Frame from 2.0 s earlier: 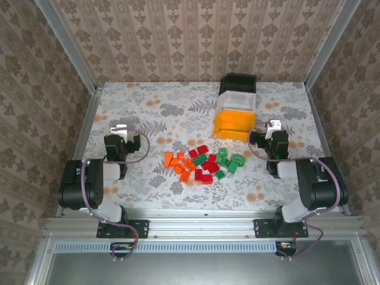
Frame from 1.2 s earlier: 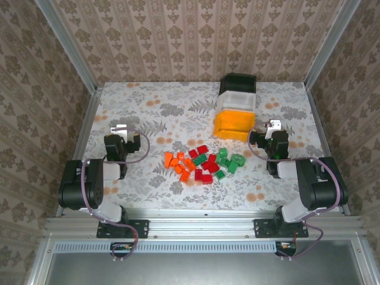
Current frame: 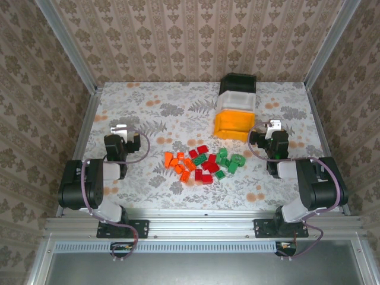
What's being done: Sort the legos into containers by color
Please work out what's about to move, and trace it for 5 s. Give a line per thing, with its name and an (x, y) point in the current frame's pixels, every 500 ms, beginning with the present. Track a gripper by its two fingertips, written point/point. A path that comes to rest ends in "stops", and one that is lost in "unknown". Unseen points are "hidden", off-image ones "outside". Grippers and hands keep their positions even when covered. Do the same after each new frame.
black, white and yellow bin set: (236, 107) (236, 107) (236, 107) (236, 107) (236, 107) (236, 107) (236, 106) (233, 104) (220, 105) (204, 109) (195, 115)
robot's left gripper: (114, 135)/(135, 135) (115, 135)/(135, 135) (98, 99)/(122, 93) (112, 107)/(125, 93) (151, 115)/(159, 102) (170, 129)/(177, 115) (170, 128)/(177, 114) (170, 128)/(176, 114) (172, 132)/(179, 118) (166, 128)/(173, 114) (163, 124)/(169, 110)
robot's right gripper: (254, 129)/(274, 129) (254, 130)/(274, 129) (254, 130)/(274, 129) (243, 113)/(265, 112) (246, 128)/(262, 142) (246, 139)/(254, 151) (234, 131)/(242, 143) (229, 127)/(234, 134) (233, 125)/(236, 129) (236, 120)/(239, 122) (230, 114)/(233, 115)

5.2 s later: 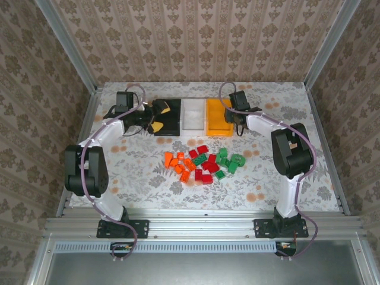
rounded green lego: (238, 160) (238, 160) (238, 160) (239, 160) (244, 162) (250, 162) (253, 162) (252, 160) (250, 157) (225, 127) (220, 123)
robot's left gripper: (163, 124)/(169, 110) (171, 126)/(178, 112) (183, 131)/(192, 120) (183, 131)/(192, 120) (183, 131)/(192, 119) (183, 131)/(192, 119) (183, 131)/(192, 119) (183, 132)/(192, 120) (183, 132)/(193, 120) (168, 125)/(177, 112) (168, 124)/(176, 110)
robot's right gripper: (230, 115)/(234, 115) (236, 125)/(249, 127) (235, 158)/(253, 158) (230, 160)/(248, 161) (238, 157)/(253, 160) (245, 157)/(255, 159) (246, 156)/(260, 159) (246, 161)/(257, 163) (246, 157)/(255, 158) (221, 119)/(229, 119) (215, 116)/(226, 116)

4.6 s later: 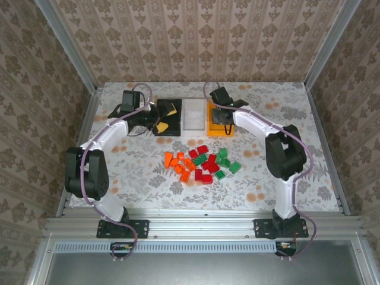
green lego brick: (235, 167) (235, 167) (235, 167) (235, 167) (235, 163) (236, 158) (228, 133) (222, 116) stops
robot's left gripper: (168, 125)/(176, 112) (169, 123)/(177, 110) (189, 133)/(199, 122) (191, 135)/(201, 124) (190, 135)/(201, 124) (189, 135)/(200, 124) (177, 129)/(187, 116) (171, 126)/(180, 113) (172, 126)/(181, 113) (188, 135)/(199, 124) (189, 135)/(199, 124)
robot's right gripper: (218, 118)/(226, 118) (216, 116)/(227, 115) (227, 160)/(244, 159) (232, 172)/(248, 171) (236, 163)/(249, 164) (237, 160)/(245, 160) (232, 137)/(240, 137) (218, 114)/(226, 113) (218, 116)/(230, 114) (218, 151)/(231, 150) (220, 149)/(229, 149)

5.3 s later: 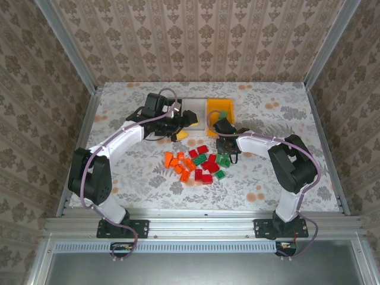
green lego brick: (223, 151) (221, 128) (216, 113) (214, 119) stops
narrow green lego brick: (218, 158) (218, 158) (218, 158) (218, 158) (218, 158) (218, 158) (218, 157) (218, 137) (218, 114) (216, 112) hidden
robot's left gripper: (188, 135)/(199, 124) (180, 130)/(189, 118) (168, 125)/(177, 111) (172, 125)/(181, 112) (190, 136)/(201, 125) (190, 138)/(201, 127) (190, 138)/(201, 127) (172, 128)/(182, 115) (163, 123)/(171, 109) (164, 123)/(173, 109) (186, 135)/(197, 124)
robot's right gripper: (223, 148)/(229, 148) (221, 126)/(227, 126) (218, 109)/(224, 109) (216, 114)/(225, 114) (216, 153)/(222, 152) (215, 154)/(221, 154) (218, 154)/(220, 154) (220, 131)/(223, 131) (220, 112)/(223, 112) (216, 110)/(224, 110) (218, 143)/(231, 142)

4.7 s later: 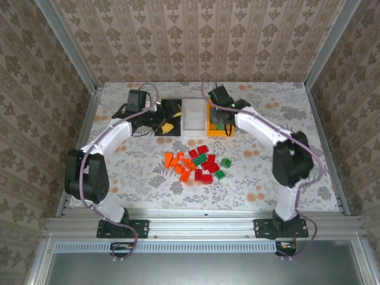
green lego brick: (226, 163) (226, 163) (226, 162) (226, 161) (224, 144) (221, 113) (223, 114) (226, 118) stops
square green lego brick: (220, 175) (220, 175) (220, 175) (220, 175) (220, 175) (220, 175) (220, 175) (220, 175) (220, 175) (220, 175) (221, 162)
robot's left gripper: (173, 126)/(182, 113) (188, 136)/(199, 125) (191, 138)/(202, 127) (191, 138)/(202, 127) (186, 135)/(197, 124) (169, 126)/(178, 113) (169, 127)/(178, 113) (195, 141)/(206, 130) (195, 141)/(206, 130) (194, 140)/(205, 130) (192, 139)/(203, 128)
robot's right gripper: (215, 117)/(225, 116) (219, 159)/(234, 159) (222, 161)/(233, 163) (225, 161)/(231, 162) (224, 150)/(231, 151) (219, 110)/(226, 110) (219, 110)/(231, 109) (221, 167)/(233, 164) (216, 179)/(227, 175) (220, 178)/(227, 175) (220, 172)/(226, 170)

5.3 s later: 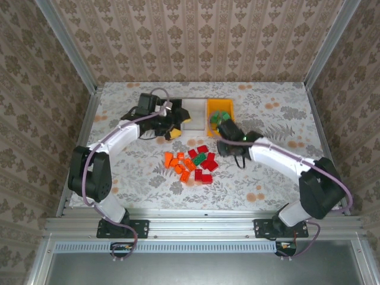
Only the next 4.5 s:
square green lego brick: (223, 150) (217, 113) hidden (214, 113) stops
robot's left gripper: (182, 132)/(192, 120) (165, 125)/(173, 112) (166, 126)/(175, 112) (165, 125)/(177, 117) (159, 151)/(174, 152) (164, 153)/(176, 155) (164, 151)/(175, 153) (160, 151)/(172, 152) (161, 153)/(172, 154) (164, 156)/(171, 156)
robot's right gripper: (223, 148)/(229, 147) (216, 113)/(225, 112) (203, 128)/(215, 126) (203, 155)/(215, 152) (226, 147)/(237, 146) stops

